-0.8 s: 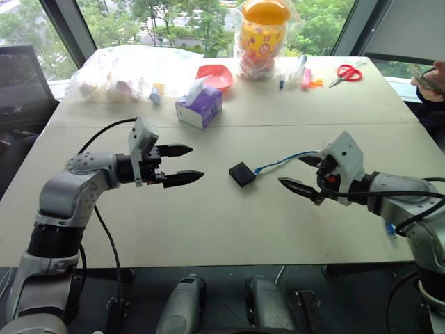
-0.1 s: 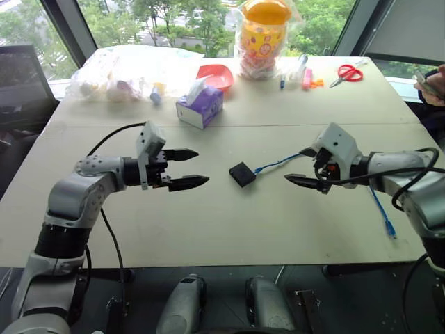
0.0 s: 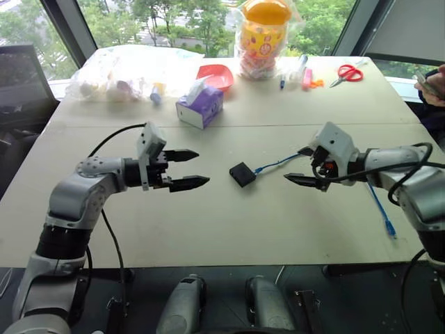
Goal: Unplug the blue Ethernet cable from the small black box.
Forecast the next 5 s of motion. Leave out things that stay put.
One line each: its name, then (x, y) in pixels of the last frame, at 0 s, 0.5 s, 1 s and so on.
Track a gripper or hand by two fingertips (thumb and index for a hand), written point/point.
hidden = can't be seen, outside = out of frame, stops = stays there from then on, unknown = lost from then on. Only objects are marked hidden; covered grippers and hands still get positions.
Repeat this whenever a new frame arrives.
small black box: (242, 174) (239, 174) (236, 170) (235, 148) (229, 139) (219, 143) (209, 148) (213, 145) (213, 145) (212, 148) (211, 153)
blue Ethernet cable: (335, 170) (331, 168) (328, 167) (323, 159) (318, 159) (315, 167) (311, 175) (313, 172) (313, 173) (312, 176) (311, 180)
left gripper: (200, 154)/(210, 179) (199, 145)/(213, 169) (194, 142)/(211, 165) (195, 139)/(211, 159) (202, 140)/(214, 156) (209, 146)/(215, 159) (216, 151)/(217, 162) (220, 147)/(221, 159) (221, 148)/(221, 160) (220, 151)/(220, 163) (218, 156)/(219, 168)
right gripper: (297, 152)/(284, 175) (270, 154)/(266, 177) (252, 160)/(252, 175) (247, 148)/(247, 155) (245, 139)/(243, 150) (242, 141)/(237, 163) (239, 142)/(232, 176) (227, 146)/(216, 167) (226, 152)/(219, 166) (227, 157)/(222, 165) (225, 162)/(221, 168)
human hand: (426, 79)/(415, 85) (421, 76)/(410, 82) (418, 75)/(406, 81) (414, 77)/(403, 86) (413, 79)/(403, 89) (414, 81)/(404, 89) (415, 83)/(405, 90) (415, 81)/(404, 88) stops

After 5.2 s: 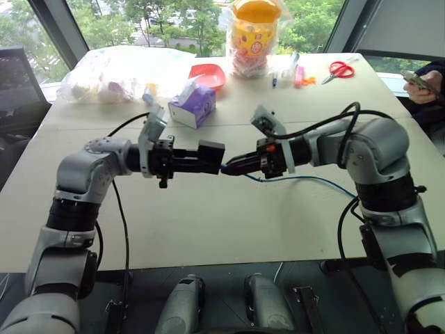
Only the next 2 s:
small black box: (211, 155) (207, 157) (202, 159) (220, 159) (233, 164)
blue Ethernet cable: (310, 181) (324, 175) (341, 168) (352, 165) (357, 167)
left gripper: (218, 158)/(218, 170) (213, 159)/(214, 170) (208, 159)/(208, 170) (225, 156)/(228, 165) (237, 157)/(242, 165)
right gripper: (225, 165)/(220, 170) (240, 156)/(238, 161) (260, 145)/(259, 148) (283, 140)/(271, 149) (302, 145)/(279, 159)
human hand: (416, 79)/(405, 87) (414, 80)/(407, 92) (412, 81)/(410, 98) (414, 81)/(411, 96) (413, 79)/(409, 93)

